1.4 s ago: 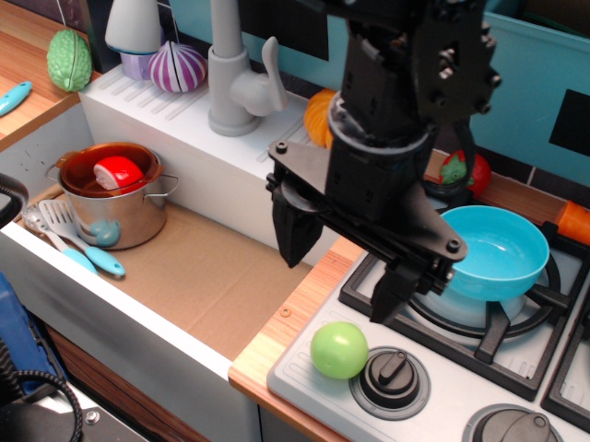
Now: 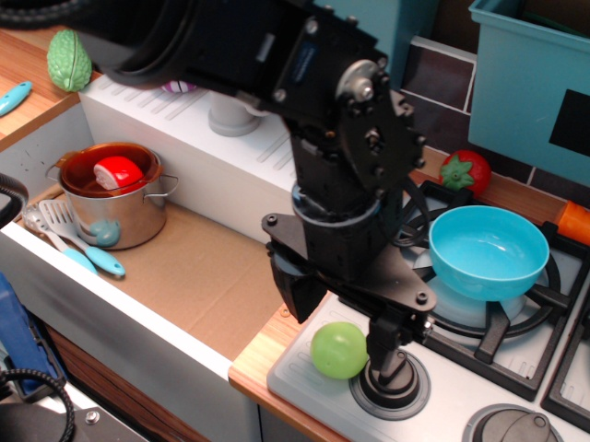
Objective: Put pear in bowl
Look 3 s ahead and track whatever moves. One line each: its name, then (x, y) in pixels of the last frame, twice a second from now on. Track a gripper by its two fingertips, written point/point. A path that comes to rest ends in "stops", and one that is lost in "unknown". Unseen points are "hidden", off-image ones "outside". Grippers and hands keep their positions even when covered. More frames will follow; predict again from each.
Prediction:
green toy pear: (339, 350) (339, 350) (337, 350) (322, 342) (366, 301) (425, 253) (461, 225)
black robot gripper: (301, 321)/(378, 370) (297, 330)/(371, 376) (293, 340)/(365, 382) (289, 349)/(347, 381) (329, 311)/(390, 345) (380, 262)/(449, 303) (411, 233)/(485, 277)

